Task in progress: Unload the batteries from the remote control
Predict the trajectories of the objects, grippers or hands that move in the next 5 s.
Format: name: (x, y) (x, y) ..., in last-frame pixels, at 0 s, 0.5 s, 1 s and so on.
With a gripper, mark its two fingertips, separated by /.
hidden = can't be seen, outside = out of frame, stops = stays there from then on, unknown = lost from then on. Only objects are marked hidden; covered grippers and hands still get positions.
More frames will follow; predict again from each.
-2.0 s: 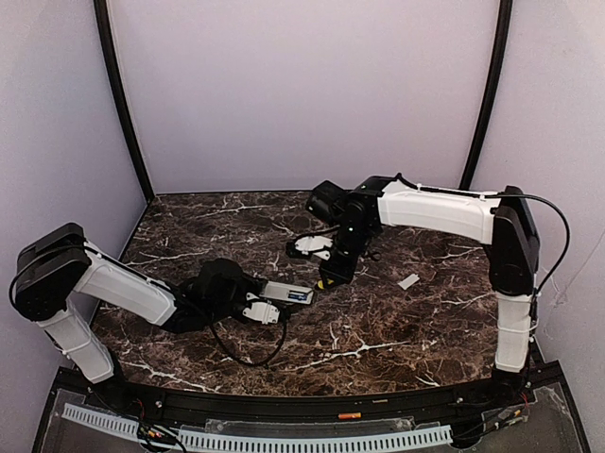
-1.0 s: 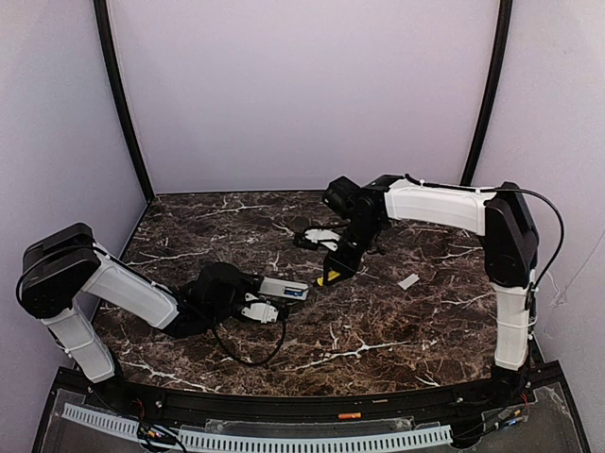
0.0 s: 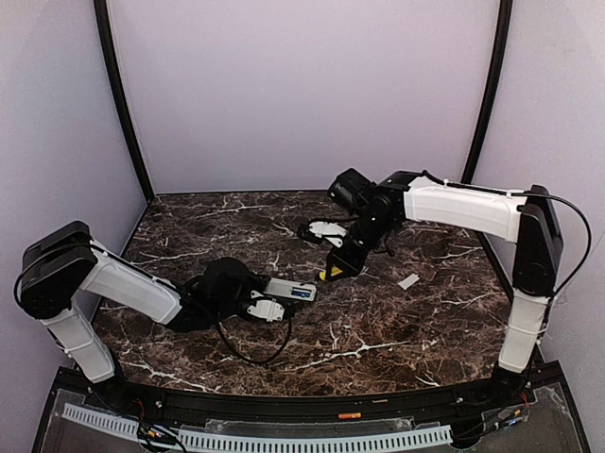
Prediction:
white remote control: (289, 290) (288, 291) (288, 291) (288, 290) (286, 290) (285, 288) (285, 288) (281, 289) (277, 283) (257, 267) (229, 256)
blue battery: (301, 293) (300, 295) (299, 295) (300, 298) (301, 304) (302, 316) stops
yellow-handled screwdriver: (323, 276) (322, 281) (320, 283) (317, 284) (315, 286) (314, 283) (315, 282) (318, 278) (321, 267) (327, 247) (333, 229)
robot's left gripper: (268, 277)/(265, 291) (268, 279)/(265, 294) (268, 280)/(265, 294) (268, 279)/(264, 293) (268, 277)/(263, 290) (267, 275)/(263, 288) (265, 276)/(261, 290) (259, 279)/(257, 293) (252, 278)/(252, 294) (238, 266)/(246, 281) (204, 273)/(218, 282)
robot's right gripper: (328, 279)/(330, 275) (330, 284)/(332, 279) (325, 286)/(328, 281) (323, 287)/(325, 282) (319, 290)/(321, 286) (319, 288)/(320, 283) (320, 288)/(322, 283) (322, 281)/(325, 276) (328, 273)/(330, 268) (334, 241)/(337, 237) (336, 236)/(340, 232)

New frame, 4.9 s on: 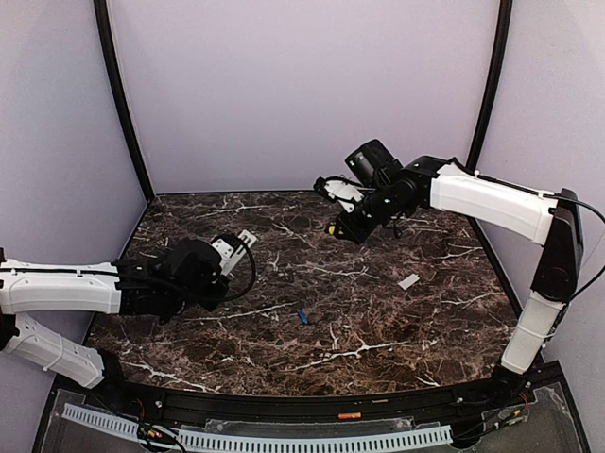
white remote control: (235, 253) (199, 269) (191, 296) (189, 303) stops
yellow-handled screwdriver: (333, 229) (332, 229) (328, 236) (323, 236) (321, 238) (313, 199) (307, 184) (302, 178) (300, 178) (289, 180) (254, 193)
robot's left gripper: (211, 268)/(225, 278) (180, 287)/(194, 291) (177, 307)/(192, 310) (176, 315)/(194, 316) (167, 306)/(202, 310) (220, 241)/(250, 241) (274, 197)/(290, 189) (290, 177)/(295, 169) (299, 168)/(300, 167) (298, 174)/(299, 172) (259, 167)/(262, 167)
robot's right gripper: (336, 235)/(340, 231) (335, 235)/(339, 231) (332, 240)/(335, 237) (326, 240)/(330, 237) (324, 243)/(328, 240) (317, 206)/(321, 204) (311, 185)/(313, 184) (304, 184)/(306, 184) (301, 188)/(302, 187) (297, 198)/(307, 193) (321, 219)/(341, 207)

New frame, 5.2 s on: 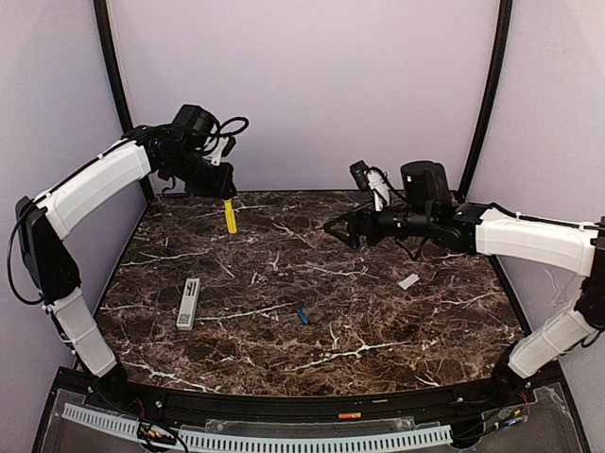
yellow-handled screwdriver: (228, 205) (199, 236) (179, 260) (180, 270) stops
robot's left gripper: (230, 193)/(234, 193) (181, 230)/(185, 231) (180, 255)/(184, 255) (182, 260)/(187, 260) (180, 262)/(192, 264) (170, 249)/(199, 252) (155, 217)/(188, 219) (134, 226)/(165, 226) (130, 247)/(160, 249) (135, 245)/(166, 247) (135, 246)/(168, 248)
robot's right gripper: (326, 227)/(348, 215) (327, 236)/(350, 224) (327, 244)/(349, 232) (328, 248)/(350, 235) (329, 249)/(350, 237) (330, 248)/(355, 235) (345, 224)/(373, 212) (375, 194)/(407, 189) (382, 187)/(414, 183) stops

